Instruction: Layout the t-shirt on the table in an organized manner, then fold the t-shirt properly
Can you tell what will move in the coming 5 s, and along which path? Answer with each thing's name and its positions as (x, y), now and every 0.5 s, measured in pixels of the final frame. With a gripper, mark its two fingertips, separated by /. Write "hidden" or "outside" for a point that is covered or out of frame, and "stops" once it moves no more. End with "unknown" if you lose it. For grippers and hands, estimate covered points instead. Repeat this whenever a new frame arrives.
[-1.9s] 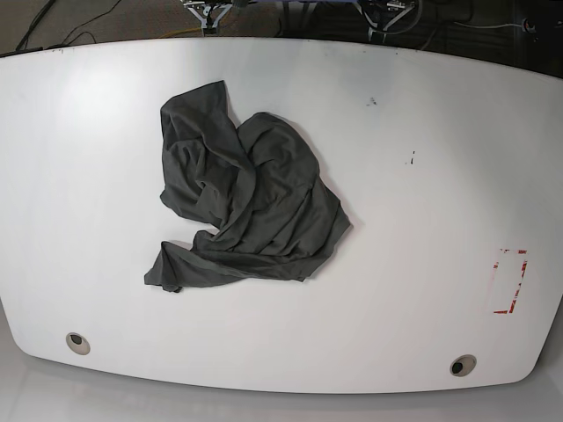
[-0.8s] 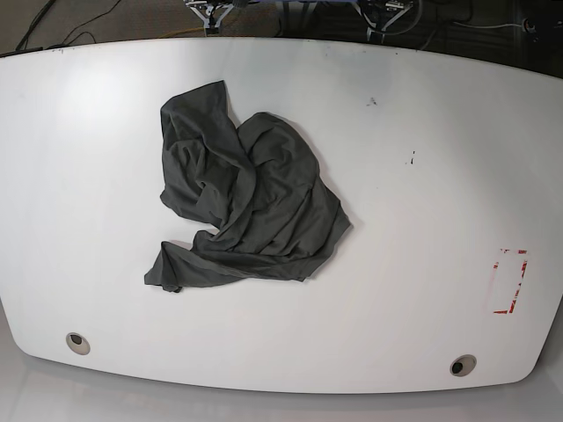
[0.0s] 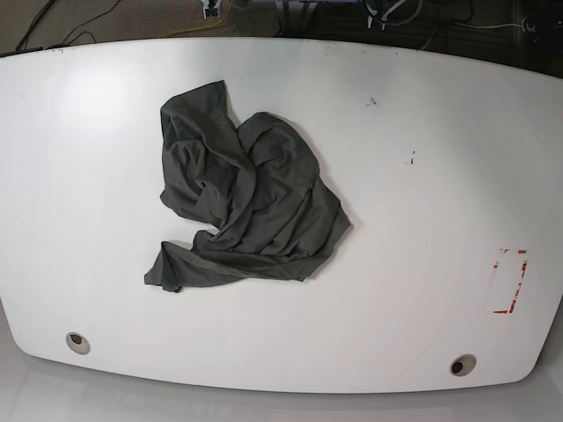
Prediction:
robot's left gripper: (383, 1)/outside outside outside outside outside (452, 6)/outside (464, 24)/(427, 17) (480, 67)/(443, 63) (488, 109)/(451, 105) (489, 136)/(452, 133) (490, 146)/(453, 145)
robot's right gripper: outside outside outside outside outside outside (197, 5)/(164, 6) (196, 32)/(162, 33) (200, 74)/(166, 72) (201, 113)/(167, 109) (187, 137)/(155, 131)

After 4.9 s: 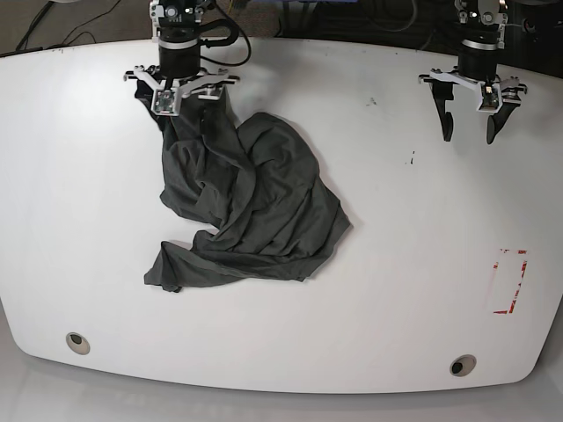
robot's left gripper: (489, 144)/(452, 142) (492, 159)/(454, 158) (492, 166)/(454, 165) (492, 166)/(454, 165) (492, 166)/(454, 164) (492, 166)/(454, 164) (492, 166)/(454, 164) (493, 178)/(455, 178) (451, 218)/(412, 212) (410, 241)/(357, 229) (390, 242)/(341, 233)
robot's right gripper: (192, 134)/(160, 130) (167, 133)/(140, 122) (177, 131)/(153, 118) (169, 129)/(149, 114) (181, 126)/(164, 110) (184, 124)/(167, 107) (196, 119)/(195, 119) (202, 129)/(201, 129) (197, 128)/(196, 127) (197, 127)/(196, 127) (192, 131)/(191, 131)

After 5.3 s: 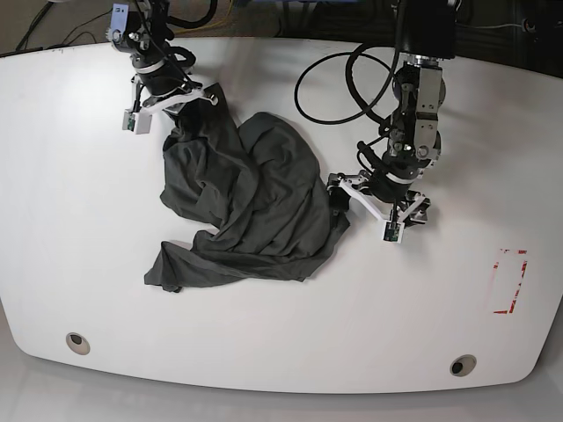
dark grey t-shirt: (247, 197) (246, 197) (245, 199) (246, 202) (247, 204) (255, 207) (273, 214) (281, 220) (281, 224) (270, 238) (250, 270)
robot's left gripper: (383, 235)/(337, 228) (367, 227)/(322, 219) (350, 228)/(313, 220) (346, 231)/(318, 225) (332, 232)/(330, 231) (341, 242)/(339, 241) (356, 254)/(353, 253) (372, 262)/(369, 261) (404, 269)/(401, 269) (412, 304)/(409, 303) (433, 363)/(430, 362)
robot's right gripper: (193, 131)/(192, 131) (190, 133)/(189, 132) (188, 133)/(187, 132) (187, 133)/(186, 132) (187, 131)/(186, 131) (187, 131)/(186, 130) (177, 152)/(176, 152) (149, 178)/(148, 178) (114, 212)/(113, 212) (95, 253)/(94, 253) (65, 301)/(64, 301)

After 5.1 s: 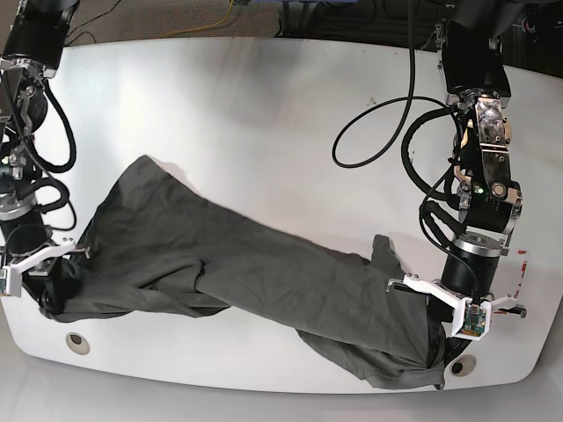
dark grey t-shirt: (246, 276) (253, 310) (260, 345) (271, 291) (276, 236) (289, 216) (301, 198) stops
robot's left gripper: (439, 369)/(436, 369) (476, 408)/(473, 408) outside (466, 336)/(463, 336) (460, 233)/(458, 233) (464, 169)/(462, 169) (473, 145)/(471, 144) (494, 138)/(463, 131) (511, 156)/(477, 149) (549, 190)/(514, 189) (561, 201)/(527, 203)
robot's right gripper: (57, 310)/(55, 310) (31, 344)/(29, 344) (28, 384)/(27, 383) (74, 291)/(73, 291) (114, 203)/(113, 203) (128, 158)/(127, 158) (132, 134)/(130, 133) (148, 123)/(116, 120) (129, 140)/(97, 135) (130, 185)/(97, 180) (154, 216)/(120, 214)

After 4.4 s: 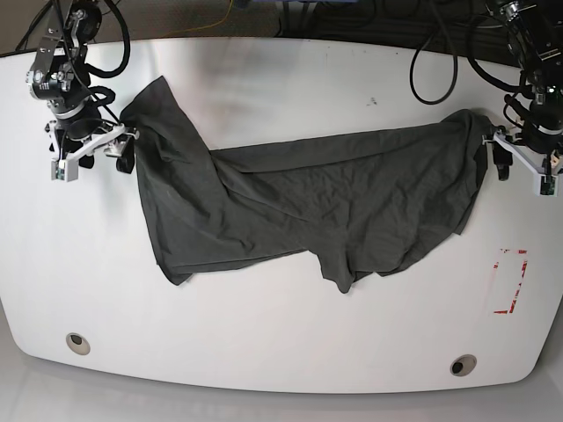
robot's left gripper: (541, 186)/(507, 184) (561, 202)/(527, 204) outside/(530, 201) outside/(542, 199) stops
robot's right gripper: (128, 175)/(95, 170) (148, 211)/(114, 208) (227, 220)/(193, 223) (266, 239)/(234, 240) (309, 262)/(276, 265) (313, 269)/(281, 271) (319, 246)/(288, 250) (352, 223)/(321, 235) (360, 222)/(330, 234) (363, 241)/(332, 255) (368, 244)/(336, 257)

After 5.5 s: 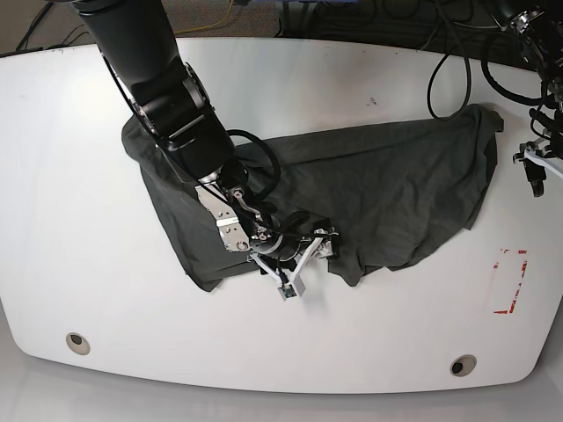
dark grey t-shirt: (311, 194) (311, 194) (311, 194) (311, 194) (312, 193) (315, 197) (315, 197) (312, 193) (303, 186) (288, 176) (277, 169)
robot's left gripper: outside/(540, 198) outside/(535, 196) outside/(536, 196) outside/(536, 197) outside/(536, 197) outside/(536, 197) outside/(536, 196) (561, 196)/(528, 199) (560, 196)/(526, 199) (552, 199)/(518, 201) (535, 193)/(500, 192)
robot's right gripper: (338, 258)/(306, 265) (342, 260)/(310, 266) (368, 253)/(337, 261) (368, 250)/(336, 258) (356, 247)/(348, 249) (376, 260)/(371, 262) (383, 249)/(382, 249) (375, 213)/(375, 213) (334, 166)/(333, 167) (304, 133)/(303, 133) (269, 110)/(268, 110)

